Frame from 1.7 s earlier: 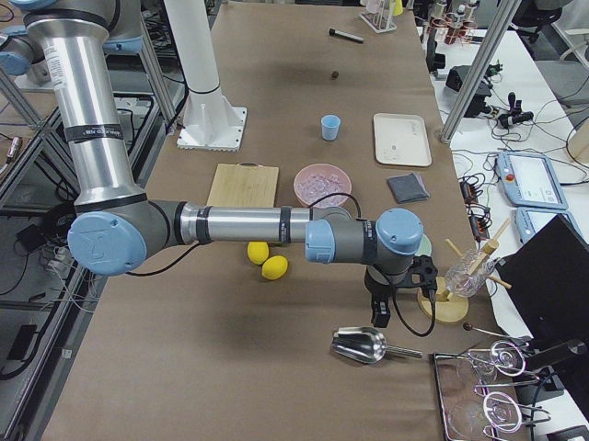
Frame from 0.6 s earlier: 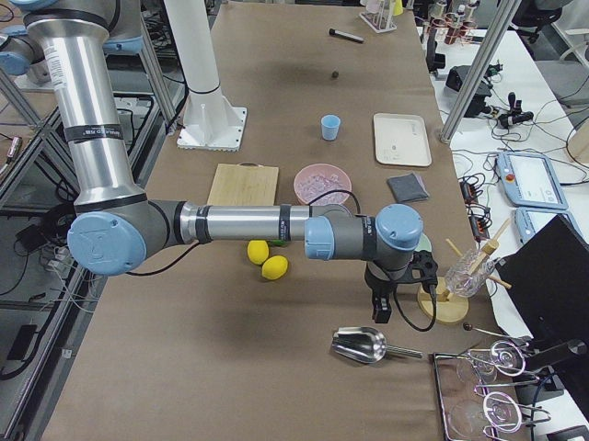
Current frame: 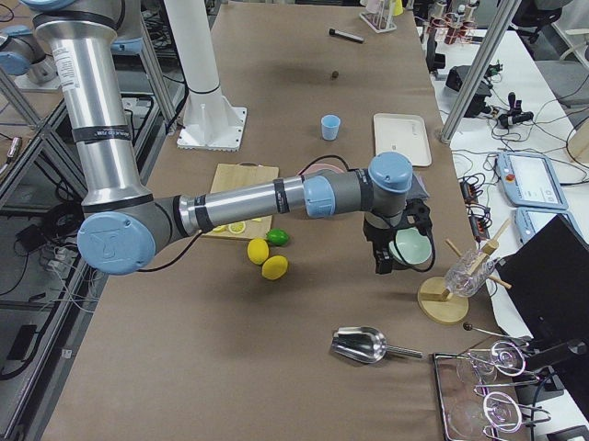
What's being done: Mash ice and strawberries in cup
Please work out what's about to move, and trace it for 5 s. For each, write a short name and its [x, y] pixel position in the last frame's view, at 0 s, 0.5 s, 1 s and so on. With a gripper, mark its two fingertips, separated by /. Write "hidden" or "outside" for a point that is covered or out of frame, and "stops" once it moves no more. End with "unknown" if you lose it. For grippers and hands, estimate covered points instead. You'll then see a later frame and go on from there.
clear ice cube: hidden hidden [328, 197] [328, 197] [328, 197] [328, 197] [328, 197] [328, 197] [328, 195] [331, 186] [333, 178]
robot's right gripper: [371, 243]/[380, 273] [360, 206]/[368, 231] [343, 185]/[350, 207] [334, 174]/[339, 193] [329, 172]/[333, 190] [326, 178]/[328, 196] [326, 183]/[328, 195] [327, 188]/[329, 198] [327, 190]/[329, 198] [328, 190]/[329, 195] [332, 175]/[333, 180]

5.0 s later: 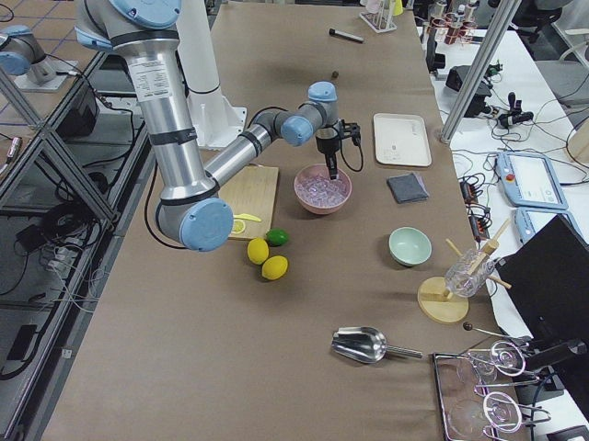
clear ice cube: [333, 177] [331, 158] [329, 138] [327, 121] hidden hidden hidden hidden hidden hidden hidden
robot's right gripper: [332, 174]/[334, 179] [330, 142]/[330, 147] [329, 123]/[330, 128] [327, 117]/[327, 121] [329, 114]/[329, 118] [330, 114]/[330, 119] [329, 114]/[330, 127] [327, 130]/[330, 147] [325, 153]/[328, 171] [318, 173]/[323, 190] [317, 179]/[321, 193]

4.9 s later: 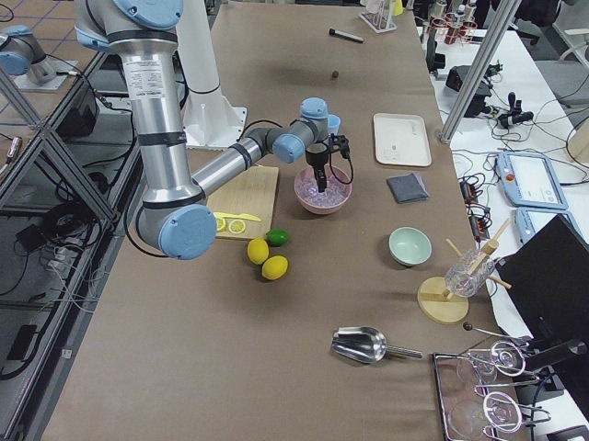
clear ice cube: [315, 193] [315, 193] [315, 192] [316, 189] [321, 171] [328, 141] [331, 130] [333, 123] [335, 118] hidden hidden
robot's right gripper: [317, 178]/[322, 192] [314, 183]/[317, 194] [312, 189]/[314, 195] [312, 188]/[314, 194] [322, 164]/[324, 170] [328, 136]/[329, 141] [334, 114]/[334, 118] [337, 112]/[337, 117] [337, 114]/[337, 118] [333, 113]/[334, 126] [329, 136]/[333, 152]

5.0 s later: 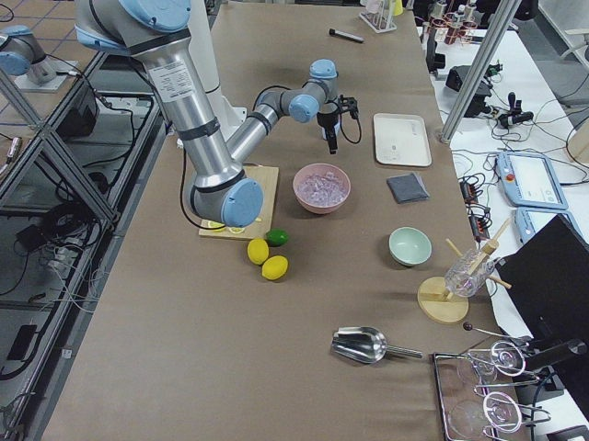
clear ice cube: [327, 194] [327, 194] [327, 194] [327, 194] [327, 194] [327, 194] [327, 194] [327, 194] [327, 194] [328, 187] [329, 160]
robot's right gripper: [329, 139]/[333, 154] [324, 171]/[331, 187] [322, 181]/[329, 195] [321, 177]/[326, 190] [326, 178]/[330, 190] [328, 183]/[332, 194] [327, 184]/[330, 193] [327, 188]/[330, 196] [327, 190]/[329, 195] [329, 184]/[331, 189] [331, 158]/[333, 162]

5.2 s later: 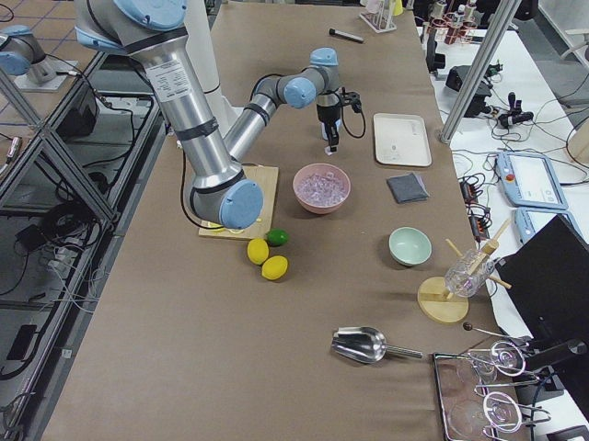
clear ice cube: [329, 151] [331, 124] hidden hidden hidden hidden hidden hidden hidden hidden hidden
robot's left gripper: outside outside outside outside outside outside outside [350, 11]/[348, 18] [346, 41]/[343, 50] [341, 57]/[336, 66] [341, 60]/[337, 69]
robot's right gripper: [332, 147]/[334, 151] [334, 121]/[334, 124] [336, 108]/[335, 112] [336, 110]/[336, 114] [333, 118]/[333, 122] [330, 112]/[330, 125] [326, 129]/[329, 143] [333, 148]/[338, 164] [339, 170]/[348, 188] [348, 194]/[361, 215] [349, 226]/[364, 250]

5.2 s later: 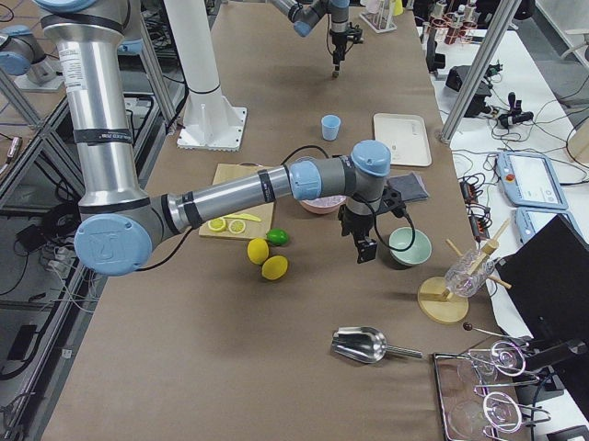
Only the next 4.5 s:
small dark red strawberry: [335, 74] [335, 74] [335, 74] [335, 74] [335, 74] [335, 74] [341, 76] [347, 78] [343, 90] [339, 101]
robot's left gripper: [342, 61]/[337, 70] [342, 62]/[337, 71] [342, 62]/[337, 71] [340, 66]/[335, 75] [339, 70]/[335, 78] [338, 75]/[336, 78] [341, 75]/[340, 78] [351, 76]/[350, 79] [353, 83]/[352, 86] [342, 102]/[340, 105]
robot's right gripper: [346, 237]/[361, 262] [342, 259]/[358, 285] [339, 274]/[355, 302] [339, 278]/[355, 308] [339, 280]/[354, 309] [338, 281]/[353, 311] [340, 283]/[354, 313] [344, 280]/[359, 310] stops

